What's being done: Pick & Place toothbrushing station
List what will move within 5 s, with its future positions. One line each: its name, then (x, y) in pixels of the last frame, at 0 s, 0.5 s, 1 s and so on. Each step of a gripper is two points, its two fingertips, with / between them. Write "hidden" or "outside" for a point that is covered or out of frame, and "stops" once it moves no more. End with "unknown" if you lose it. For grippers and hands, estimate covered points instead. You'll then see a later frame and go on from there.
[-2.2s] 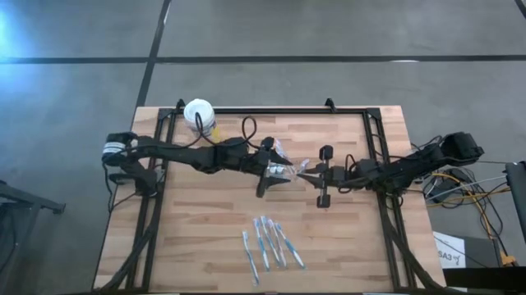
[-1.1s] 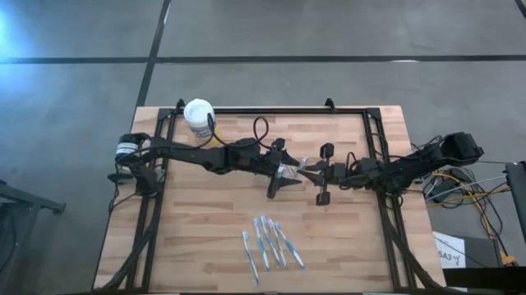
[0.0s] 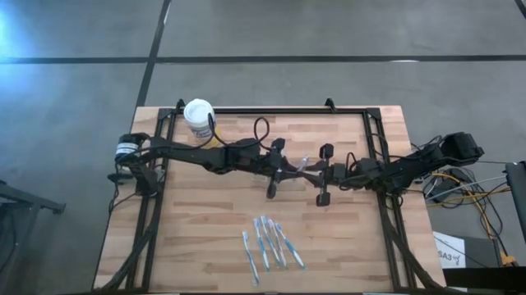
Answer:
wrapped pale toothbrush: (300, 169) (298, 169) (250, 167) (213, 167) (202, 166) (198, 165) (198, 165) (201, 162) (235, 155) (252, 151) (255, 153)
robot's left gripper: (302, 172)/(302, 174) (298, 173)/(298, 174) (255, 169)/(255, 171) (216, 169)/(216, 171) (208, 168)/(208, 170) (210, 170)/(210, 171) (210, 170)/(210, 172) (208, 166)/(208, 167) (241, 155)/(241, 156) (258, 151)/(258, 153) (263, 157)/(263, 158)
robot's right gripper: (298, 171)/(298, 169) (300, 173)/(301, 165) (316, 170)/(317, 165) (330, 179)/(330, 178) (330, 179)/(330, 179) (329, 176)/(329, 176) stops

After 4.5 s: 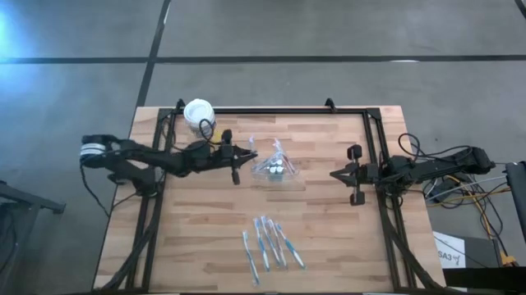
wrapped pale toothbrush: (252, 151) (255, 153) (258, 156) (261, 158) (262, 157) (264, 155) stops
robot's left gripper: (258, 151)/(258, 153) (263, 157)/(263, 158) (264, 160)/(264, 162) (264, 162)/(264, 163) (263, 159)/(264, 164) (262, 152)/(264, 161) (266, 149)/(269, 158) (266, 151)/(268, 160) (258, 146)/(262, 154) (264, 146)/(268, 154) (264, 143)/(269, 151)

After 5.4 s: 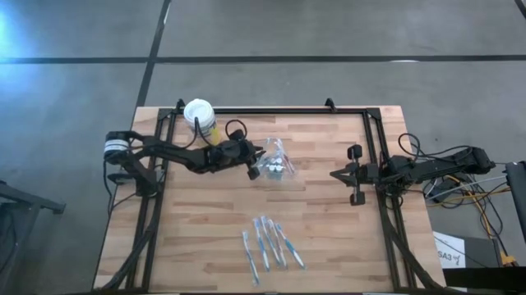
robot's left gripper: (265, 147)/(267, 150) (265, 149)/(266, 150) (262, 147)/(265, 153) (257, 143)/(260, 151) (237, 149)/(237, 150) (239, 155)/(239, 155) (242, 155)/(242, 155) (247, 160)/(247, 160) (248, 164)/(248, 164) (245, 162)/(245, 163) (223, 177)/(223, 178)
robot's right gripper: (330, 174)/(330, 174) (330, 174)/(330, 174) (330, 174)/(330, 174) (330, 174)/(330, 174) (316, 176)/(316, 175) (283, 186)/(283, 186) (275, 190)/(275, 190) (284, 176)/(284, 176) (287, 172)/(287, 172) (286, 175)/(286, 174) (296, 193)/(296, 193)

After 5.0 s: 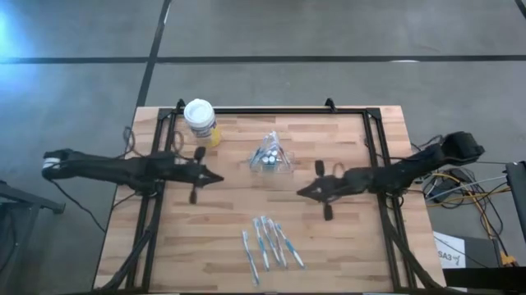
wrapped blue toothbrush: (290, 246) (290, 246) (290, 246) (290, 246) (290, 246) (290, 245) (288, 242) (286, 230) (288, 217) (294, 193) (293, 185)
robot's left gripper: (223, 177)/(223, 178) (207, 178)/(207, 179) (207, 182)/(207, 182) (208, 182)/(207, 183) (207, 183)/(207, 184) (207, 185)/(207, 186) (207, 185)/(207, 186) (207, 186)/(207, 186) (206, 184)/(206, 185) (206, 184)/(206, 184) (207, 176)/(207, 177)
robot's right gripper: (296, 193)/(296, 193) (312, 184)/(312, 183) (306, 188)/(306, 188) (302, 209)/(302, 209) (289, 242)/(292, 235) (286, 249)/(292, 240) (291, 244)/(293, 242) (286, 228)/(287, 228) (278, 224)/(278, 223) (294, 195)/(294, 194) (293, 187)/(293, 186)

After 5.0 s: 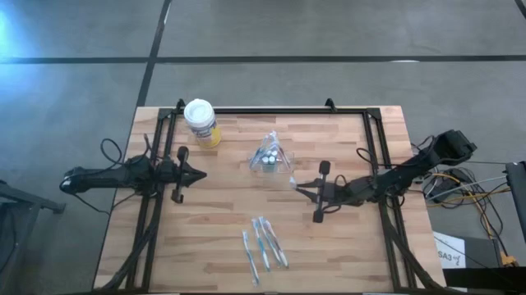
wrapped blue toothbrush: (293, 185) (291, 182) (291, 182) (291, 182) (291, 182) (290, 182) (289, 182) (283, 185) (248, 175) (220, 169) (214, 162)
robot's left gripper: (207, 176)/(207, 177) (212, 168)/(212, 170) (235, 167)/(234, 176) (270, 170)/(268, 182) (291, 174)/(288, 186) (295, 174)/(293, 186) (293, 183)/(293, 184) (289, 185)/(289, 186) (247, 175)/(246, 176) (215, 170)/(215, 171) (211, 166)/(211, 167)
robot's right gripper: (293, 187)/(293, 186) (290, 185)/(291, 184) (290, 184)/(290, 184) (290, 184)/(290, 183) (290, 184)/(290, 183) (290, 183)/(290, 183) (290, 183)/(290, 182) (291, 186)/(292, 177) (301, 194)/(302, 184) (325, 186)/(325, 186) (331, 184)/(331, 184)

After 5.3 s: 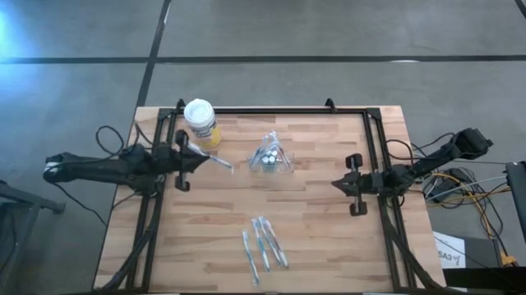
wrapped blue toothbrush: (210, 157) (250, 152) (259, 151) stops
robot's left gripper: (215, 157)/(215, 158) (253, 148)/(253, 149) (259, 148)/(260, 148) (261, 152)/(261, 153) (261, 153)/(262, 155) (258, 147)/(263, 157) (245, 146)/(247, 161) (222, 159)/(222, 160) (205, 153)/(205, 153) (197, 155)/(197, 156) (203, 162)/(203, 162)

